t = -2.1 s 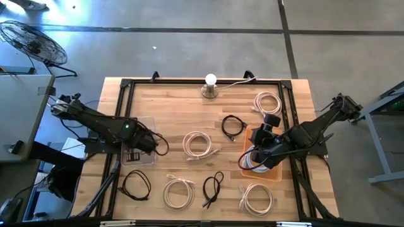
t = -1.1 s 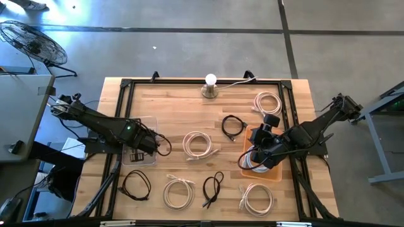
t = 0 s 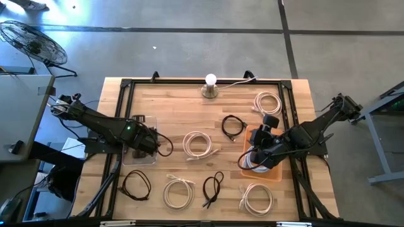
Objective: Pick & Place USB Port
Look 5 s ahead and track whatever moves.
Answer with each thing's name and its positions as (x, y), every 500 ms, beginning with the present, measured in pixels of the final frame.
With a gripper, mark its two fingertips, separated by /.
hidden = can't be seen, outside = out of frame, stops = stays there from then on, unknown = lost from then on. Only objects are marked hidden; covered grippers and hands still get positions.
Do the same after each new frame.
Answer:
robot's left gripper: (145, 133)/(145, 137) (160, 127)/(160, 131) (178, 129)/(177, 133) (186, 128)/(183, 134) (191, 129)/(189, 136) (195, 125)/(193, 132) (197, 126)/(195, 134) (196, 132)/(194, 138) (196, 135)/(195, 140) (197, 137)/(197, 138) (202, 137)/(202, 138)
robot's right gripper: (248, 139)/(250, 132) (245, 142)/(247, 134) (244, 142)/(246, 134) (244, 142)/(246, 134) (244, 142)/(246, 134) (244, 142)/(246, 134) (244, 142)/(246, 134) (242, 144)/(244, 137) (239, 147)/(241, 139) (238, 147)/(240, 139) (240, 155)/(240, 148)

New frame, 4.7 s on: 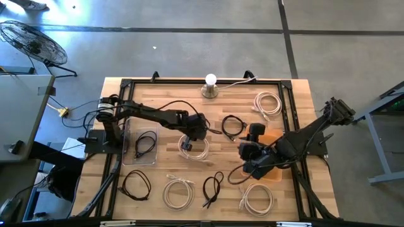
coiled white cable: (194, 147) (196, 146) (202, 156) (201, 159) (196, 162) (194, 164) stops
robot's left gripper: (200, 137)/(200, 138) (205, 137)/(205, 137) (215, 145)/(215, 145) (212, 145)/(212, 146) (207, 150)/(207, 150) (207, 152)/(206, 153) stops
robot's right gripper: (238, 146)/(239, 138) (241, 164)/(241, 158) (238, 163)/(238, 158) (230, 160)/(230, 155) (226, 167)/(223, 159) (217, 168)/(214, 165) (217, 161)/(213, 160) (216, 167)/(212, 166) (211, 167)/(207, 167) (209, 171)/(205, 171) (206, 167)/(205, 166)

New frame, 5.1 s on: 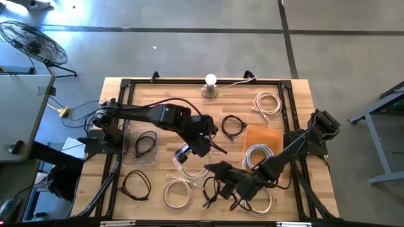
coiled white cable: (193, 165) (194, 159) (208, 144) (223, 133) (246, 137) (259, 152) (264, 163) (260, 167) (258, 163) (258, 156) (258, 149)
robot's left gripper: (207, 153)/(206, 153) (210, 149)/(207, 153) (213, 139)/(207, 147) (207, 128)/(203, 137) (190, 109)/(188, 117) (188, 109)/(184, 116) (182, 114)/(178, 120) (178, 119)/(174, 125) stops
robot's right gripper: (206, 167)/(205, 166) (207, 163)/(207, 162) (216, 150)/(215, 149) (229, 142)/(230, 141) (256, 141)/(256, 140) (268, 154)/(269, 153) (272, 163)/(272, 162) (270, 169)/(270, 167) (264, 165)/(264, 163) (267, 154)/(270, 148) (262, 144)/(266, 136)

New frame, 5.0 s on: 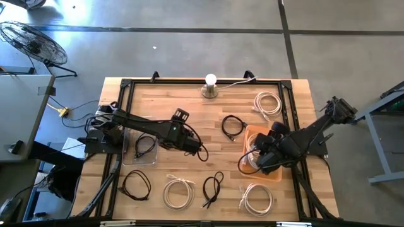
coiled black cable: (233, 127) (233, 127) (233, 127) (233, 127) (233, 127) (233, 128) (234, 129) (230, 132) (230, 146) (224, 151) (219, 148)
robot's left gripper: (177, 119)/(173, 126) (176, 118)/(172, 124) (174, 116)/(170, 123) (174, 114)/(170, 121) (174, 114)/(170, 120) (174, 115)/(170, 122) (173, 114)/(169, 121) (164, 107)/(161, 116) (181, 120)/(178, 128) (193, 138)/(190, 143) (200, 144)/(197, 148)
robot's right gripper: (262, 144)/(266, 136) (240, 128)/(243, 120) (235, 109)/(239, 104) (233, 118)/(235, 112) (233, 120)/(235, 114) (234, 120)/(235, 118) (234, 119)/(234, 119) (230, 120)/(230, 119) (226, 130)/(226, 130) (217, 140)/(217, 140) (211, 136)/(211, 136)

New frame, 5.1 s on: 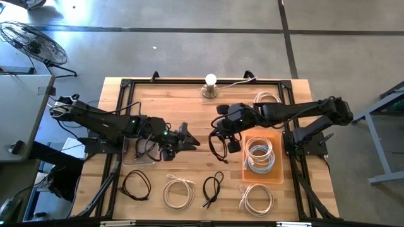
coiled black cable: (218, 147) (218, 148) (218, 148) (218, 148) (218, 148) (219, 148) (219, 145) (219, 140) (208, 125) (188, 108) (175, 111)
robot's left gripper: (200, 145)/(197, 149) (206, 147)/(203, 151) (207, 144)/(205, 149) (212, 145)/(209, 150) (212, 145)/(210, 148) (212, 145)/(211, 146) (212, 142)/(212, 143) (212, 138)/(212, 138) (209, 127)/(209, 127) (179, 107)/(179, 107) (175, 115)/(175, 115)
robot's right gripper: (211, 136)/(211, 135) (211, 136)/(211, 136) (211, 137)/(211, 137) (211, 137)/(211, 137) (211, 137)/(211, 137) (211, 137)/(211, 137) (211, 138)/(211, 136) (213, 130)/(212, 122) (222, 112)/(226, 102) (229, 112)/(232, 103) (229, 112)/(233, 104)

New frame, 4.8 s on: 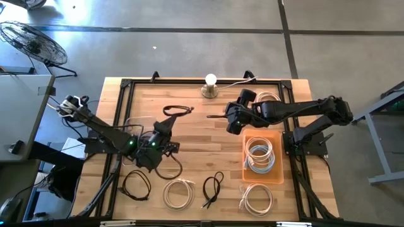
coiled black cable: (177, 111) (170, 110) (163, 109) (157, 108) (149, 125) (140, 142) (139, 146) (142, 141) stops
robot's left gripper: (176, 115)/(176, 115) (166, 107)/(166, 107) (137, 87)/(137, 87) (145, 103)/(145, 103) (134, 120)/(134, 120) (132, 132)/(132, 132) (137, 135)/(137, 136) (139, 131)/(138, 135) (148, 128)/(147, 135) (156, 129)/(156, 137) (162, 126)/(162, 133)
robot's right gripper: (229, 112)/(233, 103) (229, 113)/(233, 104) (230, 113)/(233, 105) (229, 114)/(233, 105) (229, 114)/(232, 106) (224, 114)/(228, 106) (220, 117)/(223, 109) (220, 118)/(223, 110) (220, 121)/(222, 112) (220, 148)/(219, 140) (231, 140)/(231, 131)

